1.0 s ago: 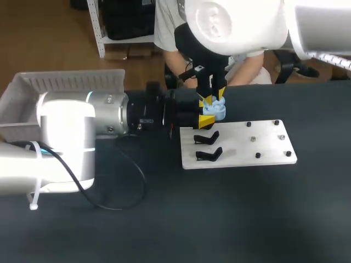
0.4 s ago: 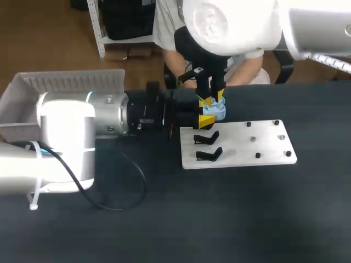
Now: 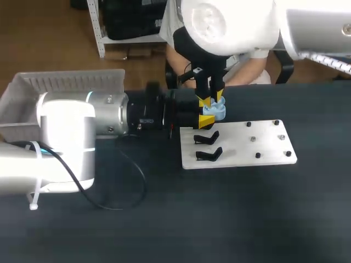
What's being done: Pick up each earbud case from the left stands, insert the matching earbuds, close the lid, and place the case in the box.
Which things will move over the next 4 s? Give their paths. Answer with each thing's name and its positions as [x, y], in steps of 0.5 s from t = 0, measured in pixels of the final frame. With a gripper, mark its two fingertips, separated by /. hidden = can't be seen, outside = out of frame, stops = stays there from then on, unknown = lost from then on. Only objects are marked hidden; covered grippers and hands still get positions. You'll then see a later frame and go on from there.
robot's right gripper: [210, 104]/[215, 101] [210, 105]/[215, 102] [209, 106]/[214, 103] [208, 108]/[214, 105] [198, 105]/[219, 94] [209, 87]/[243, 76] [214, 86]/[247, 77] [220, 100]/[253, 91] [230, 90]/[264, 82]

